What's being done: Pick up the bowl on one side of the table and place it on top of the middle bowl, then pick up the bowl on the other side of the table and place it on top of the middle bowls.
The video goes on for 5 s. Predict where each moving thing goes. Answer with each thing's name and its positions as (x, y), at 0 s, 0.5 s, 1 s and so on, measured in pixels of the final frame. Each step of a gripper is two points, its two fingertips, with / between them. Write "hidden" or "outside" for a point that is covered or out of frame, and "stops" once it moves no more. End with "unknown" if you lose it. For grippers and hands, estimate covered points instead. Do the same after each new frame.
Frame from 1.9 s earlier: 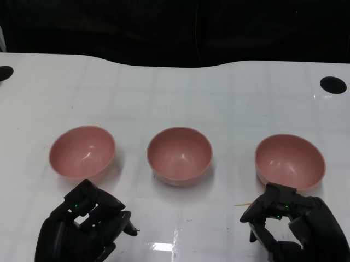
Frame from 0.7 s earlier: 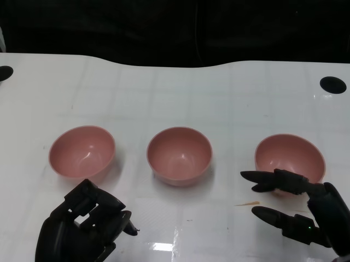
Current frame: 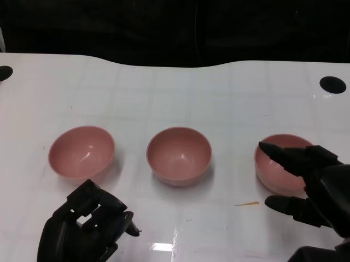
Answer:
pink bowl: (290, 164) (290, 164) (287, 163) (269, 154) (244, 134) (197, 122) (178, 134) (179, 164) (178, 161) (177, 158) (177, 156)
left gripper: (132, 213)/(126, 208) (132, 213)/(127, 208) (134, 212)/(129, 208) (135, 212)/(129, 208) (135, 211)/(130, 207) (136, 211)/(132, 207) (137, 211)/(133, 207) (142, 213)/(139, 210) (141, 213)/(138, 210) (141, 212)/(137, 209) (139, 211)/(137, 207)
right gripper: (265, 201)/(259, 144) (267, 207)/(255, 154) (268, 200)/(259, 166) (258, 187)/(254, 166) (236, 172)/(238, 152) (199, 162)/(198, 139) (189, 171)/(177, 153) (200, 193)/(178, 180) (196, 197)/(166, 163) (193, 195)/(160, 144) (192, 185)/(165, 121)

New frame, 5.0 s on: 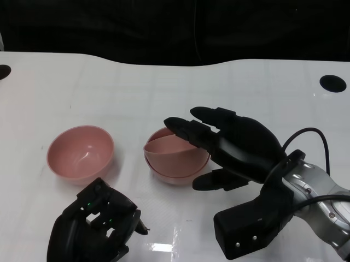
pink bowl: (83, 155) (83, 155) (83, 155) (83, 155) (83, 155) (83, 155) (83, 155) (80, 155) (77, 155) (83, 133) (110, 112)
left gripper: (139, 211)/(137, 207) (137, 210)/(134, 206) (135, 208)/(133, 203) (134, 207)/(131, 187) (137, 209)/(126, 153) (118, 198)/(111, 137) (100, 188)/(96, 121) (98, 187)/(98, 138) (97, 186)/(99, 156) (104, 166)/(107, 142) (129, 147)/(125, 124)
right gripper: (192, 185)/(165, 121) (196, 194)/(173, 122) (213, 210)/(198, 141) (235, 213)/(220, 183) (252, 215)/(238, 213) (254, 220)/(240, 219) (255, 224)/(242, 226) stops

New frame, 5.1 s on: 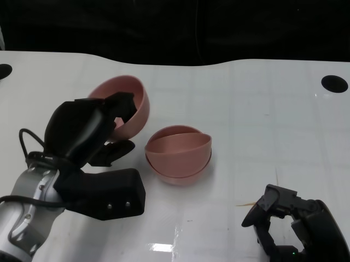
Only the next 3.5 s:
pink bowl: (116, 109) (154, 111) (171, 125) (172, 143) stops
left gripper: (135, 144)/(129, 121) (156, 145)/(156, 118) (168, 156)/(179, 127) (166, 172)/(200, 130) (171, 184)/(196, 114) (168, 193)/(181, 108) (153, 205)/(160, 151) (134, 204)/(138, 186)

